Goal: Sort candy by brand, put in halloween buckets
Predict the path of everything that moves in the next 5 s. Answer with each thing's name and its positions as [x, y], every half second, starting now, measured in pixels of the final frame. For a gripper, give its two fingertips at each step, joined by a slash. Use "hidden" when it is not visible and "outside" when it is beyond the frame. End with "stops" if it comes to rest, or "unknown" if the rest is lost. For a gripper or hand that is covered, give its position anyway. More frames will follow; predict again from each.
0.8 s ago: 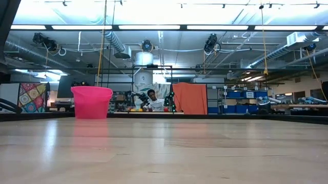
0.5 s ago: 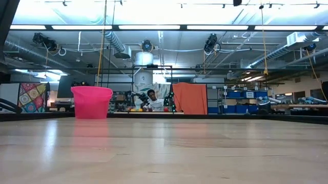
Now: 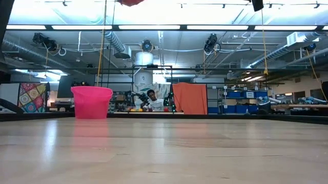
red candy packet: [130, 1] [79, 10] hidden hidden hidden hidden hidden hidden hidden hidden hidden
robot's left gripper: outside [94, 13]/[94, 13] [5, 3]/[5, 3] outside outside [70, 15]/[80, 10] outside outside outside outside [114, 12]/[114, 7]

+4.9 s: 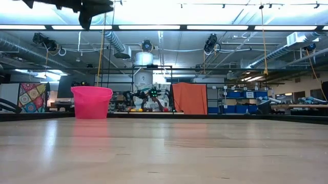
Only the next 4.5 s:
robot's left gripper: [114, 7]/[114, 1] [117, 21]/[117, 20] [113, 44]/[113, 44] [102, 59]/[102, 59] [97, 66]/[97, 66] [90, 54]/[90, 54] [83, 53]/[83, 53] [83, 51]/[83, 51] [86, 49]/[86, 49] [86, 49]/[86, 48]
robot's right gripper: outside outside/[272, 8] [264, 28]/[263, 31] [259, 38]/[259, 38] [254, 49]/[254, 49] [254, 48]/[254, 48] [254, 50]/[254, 50] [251, 54]/[251, 54] [252, 49]/[252, 49] [254, 47]/[253, 48]

